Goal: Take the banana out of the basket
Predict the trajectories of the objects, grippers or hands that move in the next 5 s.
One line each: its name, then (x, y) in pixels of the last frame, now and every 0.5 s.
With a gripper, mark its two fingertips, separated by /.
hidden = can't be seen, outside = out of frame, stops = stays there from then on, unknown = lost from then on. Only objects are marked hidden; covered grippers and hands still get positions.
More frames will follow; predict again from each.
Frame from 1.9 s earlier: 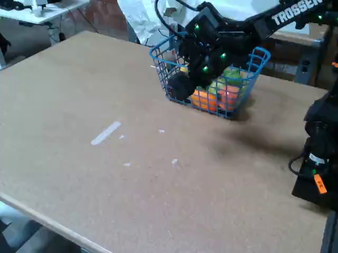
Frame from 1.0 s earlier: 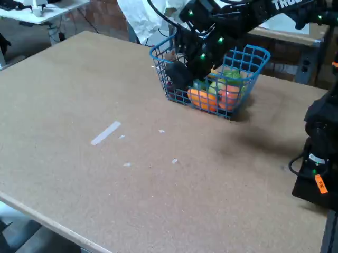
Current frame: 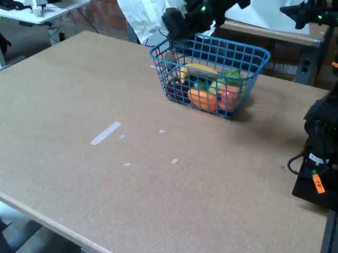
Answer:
gripper: (170, 39)/(177, 37) (195, 26)/(208, 19) (205, 25)/(221, 10) (206, 35)/(218, 19) (216, 48)/(223, 31) (207, 48)/(211, 30) (201, 62)/(203, 44) (196, 67)/(197, 49) (193, 68)/(194, 50) (191, 73)/(192, 56) (190, 77)/(191, 60)

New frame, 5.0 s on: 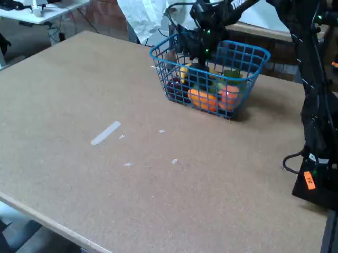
yellow banana: (200, 71) (198, 71) (196, 72) (193, 72) (192, 73) (192, 74) (191, 73) (192, 73) (193, 70) (194, 57) (198, 30)
gripper: (190, 77)/(191, 60) (191, 74)/(191, 63) (190, 67)/(190, 67) (190, 66)/(190, 66) (189, 70)/(189, 66) (190, 79)/(191, 70) (189, 80)/(191, 71) (189, 77)/(190, 72) (190, 76)/(191, 74) (192, 61)/(192, 59) (195, 35)/(196, 33)

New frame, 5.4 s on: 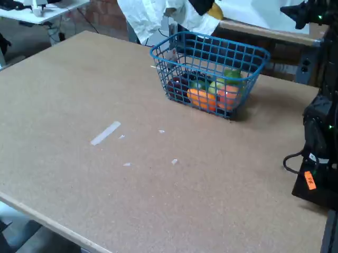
yellow banana: (202, 5) (181, 18) (160, 32) (157, 56) (167, 84) (171, 92) (169, 97) (166, 102) (164, 104) (163, 104) (164, 109)
gripper: (195, 6)/(197, 4) (172, 9)/(174, 8) (151, 34)/(153, 33) (158, 68)/(161, 68) (167, 90)/(170, 89) (173, 97)/(176, 96) (168, 100)/(171, 99) (166, 107)/(169, 106) (163, 108)/(165, 106) (163, 108)/(165, 106) (165, 110)/(168, 109)

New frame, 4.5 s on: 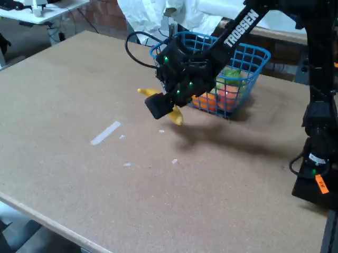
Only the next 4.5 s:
yellow banana: (163, 104) (164, 109) (165, 115) (162, 113) (162, 115) (162, 116) (161, 120) (160, 125) stops
gripper: (163, 108)/(165, 106) (165, 110)/(168, 109) (164, 118)/(167, 116) (162, 116)/(164, 114) (162, 120)/(164, 118) (162, 120)/(164, 118) (161, 120)/(166, 118) (159, 121)/(168, 116) (150, 94)/(159, 89) (155, 16)/(165, 12)

